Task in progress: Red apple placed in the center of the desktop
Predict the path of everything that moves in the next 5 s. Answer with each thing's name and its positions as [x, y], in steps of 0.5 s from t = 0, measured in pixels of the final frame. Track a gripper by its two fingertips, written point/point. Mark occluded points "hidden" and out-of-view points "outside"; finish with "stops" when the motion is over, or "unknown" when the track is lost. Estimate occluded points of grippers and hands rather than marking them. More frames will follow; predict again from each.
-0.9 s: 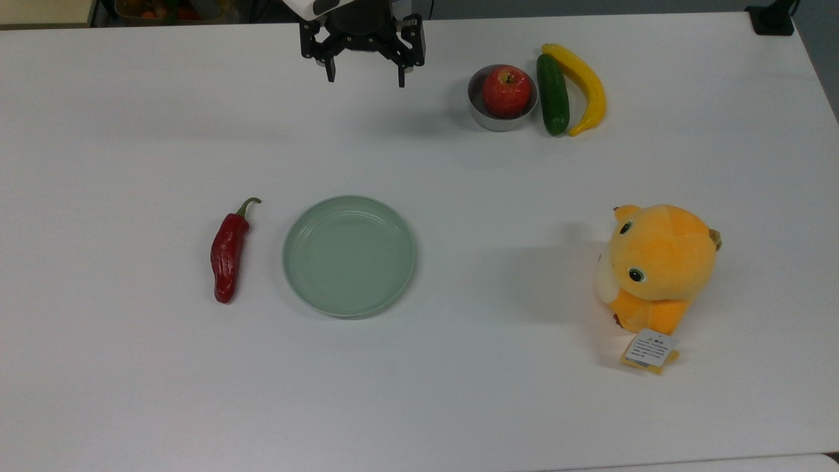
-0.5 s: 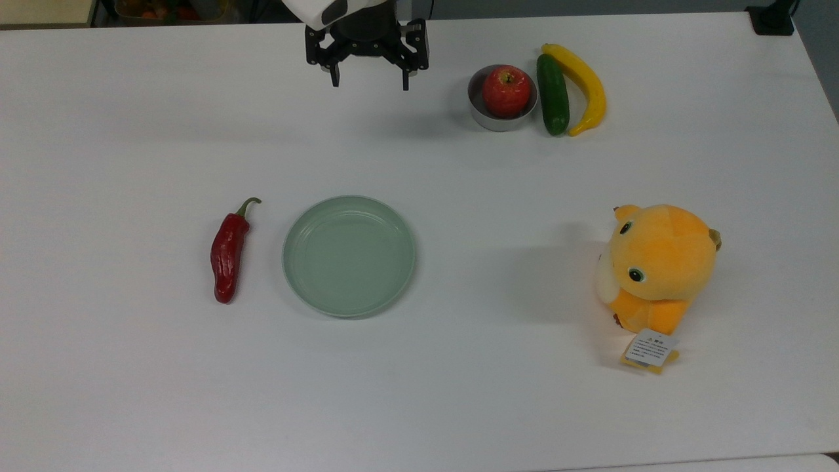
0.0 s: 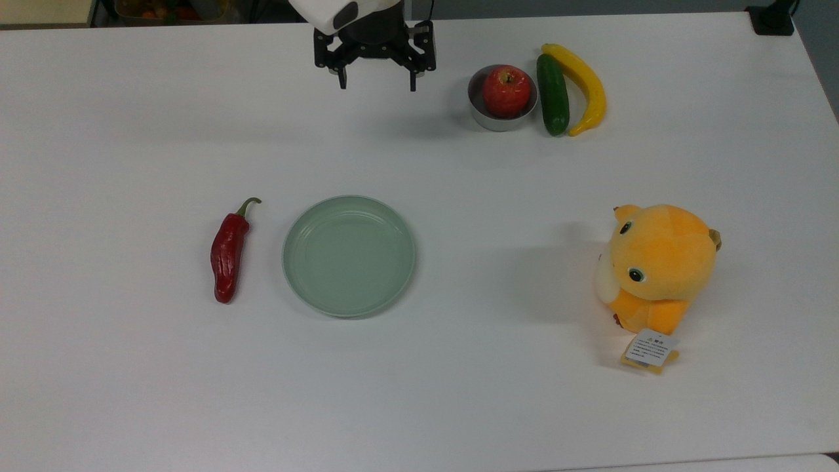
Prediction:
red apple: [506, 90] [506, 90] [506, 90] [506, 90] [507, 91] [511, 91] [513, 88] [508, 78] [494, 78] [432, 101] [368, 134]
gripper: [347, 84]/[410, 86] [402, 80]/[462, 75] [456, 71]/[511, 60] [481, 66]/[532, 53] [497, 86]/[544, 71] [504, 94]/[538, 82] [504, 94]/[537, 83] [501, 84]/[534, 74] [486, 75]/[523, 66] [417, 97]/[459, 95] [339, 126]/[381, 129]

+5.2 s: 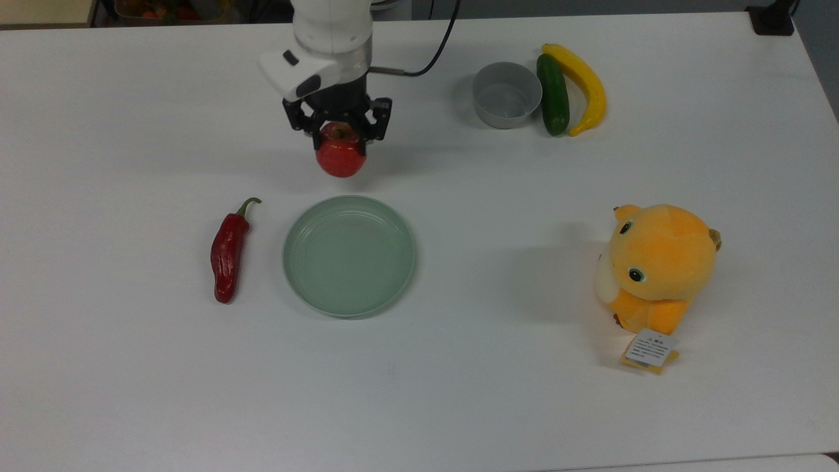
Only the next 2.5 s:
red apple: [341, 149] [316, 168] stops
gripper: [320, 146]/[361, 151] [296, 164]/[336, 170] [298, 169]/[337, 175] [290, 165]/[346, 173] [286, 148]/[345, 158] [314, 118]/[376, 129]

